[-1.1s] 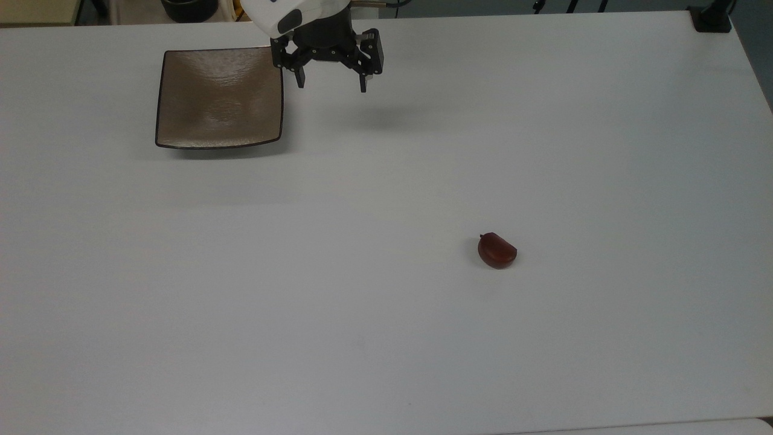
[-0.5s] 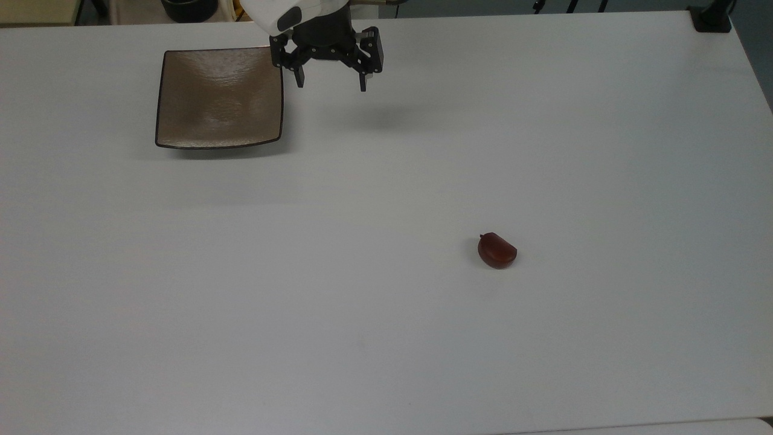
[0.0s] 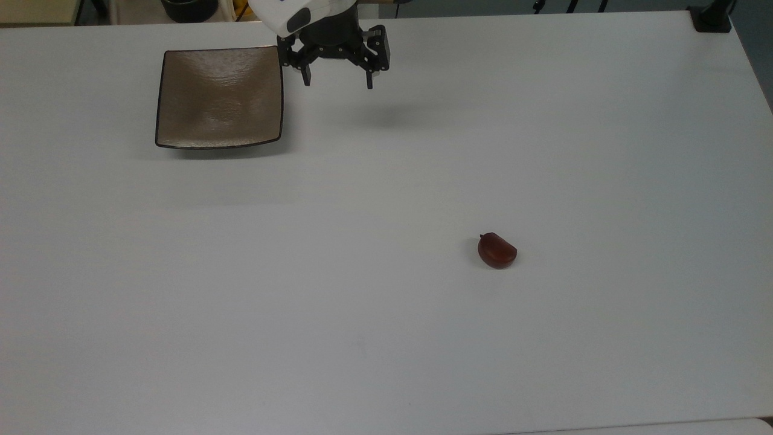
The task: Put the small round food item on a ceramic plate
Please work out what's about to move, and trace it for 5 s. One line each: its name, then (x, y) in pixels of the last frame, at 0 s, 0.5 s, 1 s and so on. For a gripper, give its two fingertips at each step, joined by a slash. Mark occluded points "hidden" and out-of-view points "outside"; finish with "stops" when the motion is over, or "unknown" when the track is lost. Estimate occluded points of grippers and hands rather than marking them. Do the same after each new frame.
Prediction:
small reddish-brown round food item: (498, 250) (498, 250) (498, 250) (498, 250) (498, 250) (498, 250) (498, 251) (497, 251) (467, 214) (418, 153) (345, 97)
gripper: (311, 81)/(368, 85) (344, 93)/(402, 97) (405, 151)/(463, 160) (454, 196)/(514, 194) (489, 236)/(542, 225) (480, 258)/(532, 248) (477, 267)/(520, 257) (490, 268)/(504, 265) (471, 234)/(483, 232) (412, 169)/(424, 167) (335, 101)/(350, 98)

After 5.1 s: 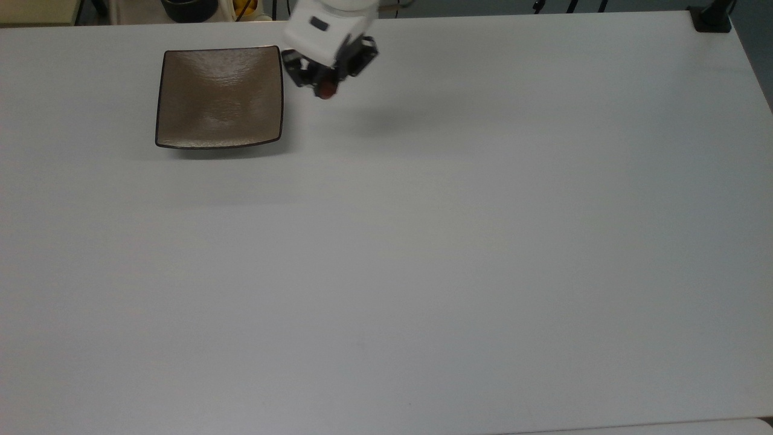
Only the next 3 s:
small reddish-brown round food item: (325, 83) (243, 83) (212, 104) (221, 118) stops
gripper: (311, 91)/(326, 89) (226, 86)/(249, 79) (208, 87)/(260, 72) (247, 78)/(303, 71) (285, 70)/(343, 68) (298, 79)/(355, 77) (302, 80)/(359, 79)

